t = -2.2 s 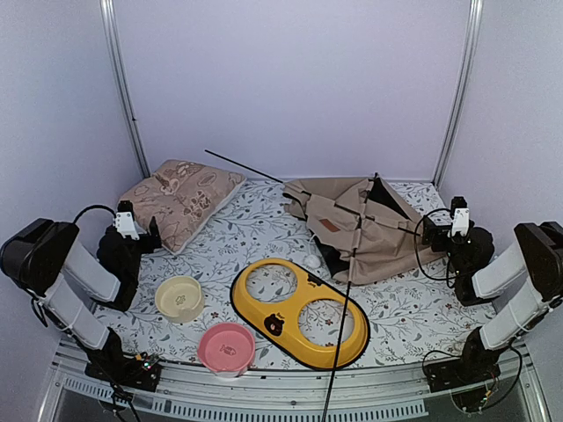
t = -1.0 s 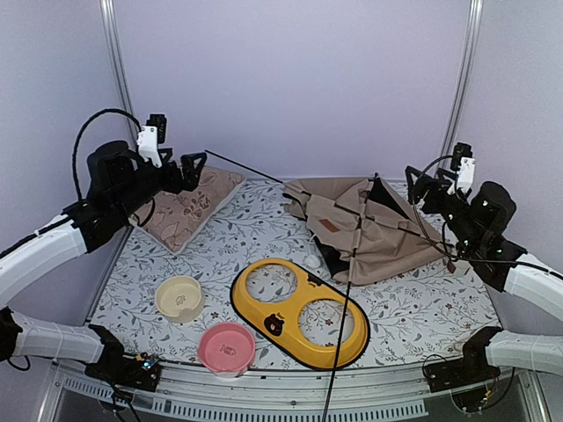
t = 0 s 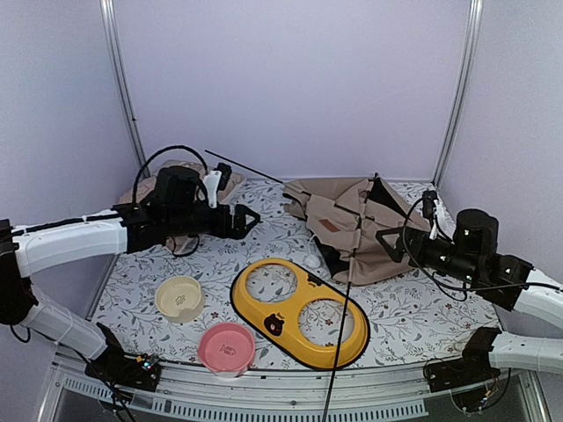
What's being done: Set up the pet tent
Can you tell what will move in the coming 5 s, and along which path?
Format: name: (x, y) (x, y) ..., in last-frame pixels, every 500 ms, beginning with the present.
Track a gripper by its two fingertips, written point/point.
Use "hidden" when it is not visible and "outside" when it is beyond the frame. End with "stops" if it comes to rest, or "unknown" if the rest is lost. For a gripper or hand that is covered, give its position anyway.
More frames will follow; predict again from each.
beige fabric pet tent with black poles: (362, 227) (362, 227) (362, 227) (362, 227) (362, 227) (362, 227) (361, 226) (359, 224) (351, 218) (338, 210) (337, 208)
robot's left gripper: (230, 213)/(259, 218) (257, 227)/(287, 234) (254, 219)/(282, 224) (255, 216)/(283, 222) (255, 206)/(286, 213) (259, 207)/(290, 214) (253, 211)/(283, 219) (239, 224)/(268, 233) (236, 260)/(259, 267) (253, 277)/(272, 284) (266, 293)/(284, 300)
robot's right gripper: (378, 233)/(401, 238) (346, 323)/(363, 320) (327, 329)/(344, 332) (331, 327)/(347, 329) (333, 323)/(345, 326) (334, 321)/(342, 323) (332, 321)/(338, 323) (336, 320)/(338, 320) (329, 303)/(331, 304) (319, 286)/(320, 286) (313, 277)/(314, 278)

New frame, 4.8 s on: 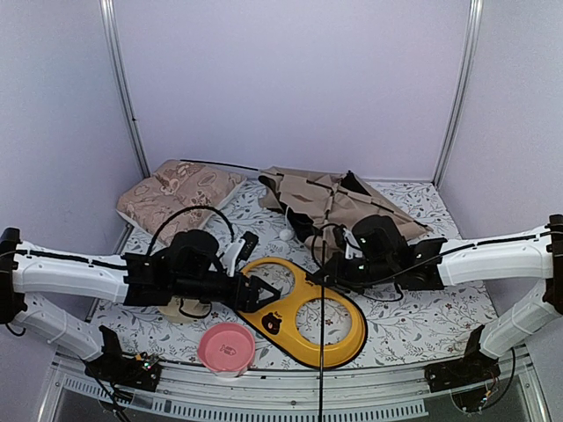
beige fabric pet tent with black poles: (337, 208) (337, 208) (335, 203) (336, 200) (341, 197) (349, 190) (350, 184) (351, 179) (349, 177) (348, 172) (347, 169)
robot's left gripper: (262, 290)/(280, 296) (280, 299)/(297, 306) (304, 302)/(317, 309) (312, 306)/(313, 307) (319, 293)/(320, 293) (332, 260)/(332, 260) (335, 249)/(335, 249) (336, 239)/(337, 239) (308, 215)/(316, 217) (285, 219)/(295, 222) (315, 213)/(324, 217)
robot's right gripper: (313, 278)/(314, 279) (313, 277)/(314, 277) (302, 260)/(304, 261) (299, 256)/(308, 259) (331, 267)/(350, 274) (326, 309)/(339, 307) (313, 327)/(322, 323) (316, 325)/(316, 325) (316, 310)/(316, 310) (315, 291)/(316, 291) (307, 277)/(308, 277)

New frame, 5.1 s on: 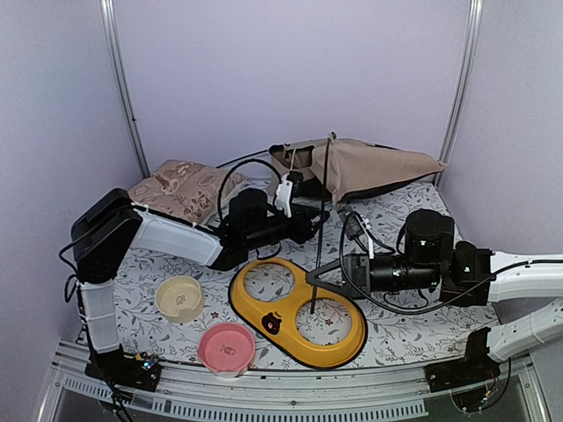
beige fabric pet tent with black poles: (347, 169) (347, 168) (347, 167) (347, 166) (344, 176) (340, 189) (343, 191) (350, 182) (356, 176) (363, 182) (364, 183)
robot's left gripper: (318, 210)/(327, 214) (328, 205)/(336, 209) (332, 203)/(340, 206) (337, 196)/(338, 196) (319, 218)/(319, 218) (311, 261)/(311, 261) (297, 270)/(297, 270) (297, 273)/(298, 273) (297, 276)/(297, 276) (301, 279)/(301, 280) (300, 281)/(300, 281)
robot's right gripper: (307, 277)/(308, 277) (306, 274)/(307, 274) (307, 273)/(307, 273) (307, 273)/(308, 273) (321, 294)/(322, 294) (321, 320)/(322, 320) (304, 302)/(304, 302) (293, 264)/(294, 264) (294, 245)/(295, 245) (297, 227)/(297, 227) (297, 227)/(298, 227)

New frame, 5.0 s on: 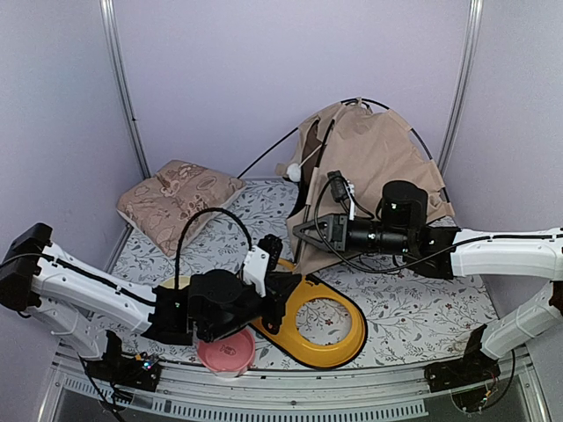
robot's left gripper: (300, 281)/(300, 281) (299, 277)/(299, 277) (296, 274)/(297, 275) (296, 277)/(296, 277) (295, 273)/(295, 273) (294, 274)/(295, 274) (294, 272)/(294, 273) (293, 271)/(293, 271) (293, 273)/(294, 273) stops

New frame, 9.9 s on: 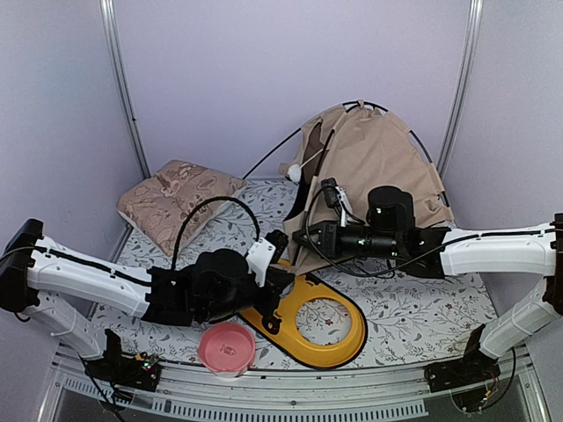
beige fabric pet tent with black poles: (362, 186) (363, 188) (363, 188) (362, 188) (362, 187) (361, 187) (360, 187) (358, 191) (359, 191) (356, 201) (355, 202)
robot's left gripper: (293, 279)/(293, 279) (297, 284)/(297, 285) (297, 283)/(297, 283) (297, 283)/(298, 283) (296, 281)/(296, 281) (296, 281)/(296, 281) (292, 278)/(292, 278) (288, 280)/(288, 280) (275, 259)/(280, 262) (265, 248)/(272, 251) (266, 273)/(270, 275)
robot's right gripper: (297, 233)/(298, 233) (299, 236)/(300, 236) (300, 235)/(301, 236) (299, 235)/(300, 236) (298, 234)/(299, 235) (297, 237)/(297, 237) (295, 238)/(296, 238) (289, 243)/(290, 243) (286, 246)/(287, 246) (285, 248)/(297, 248) (285, 257)/(293, 257)

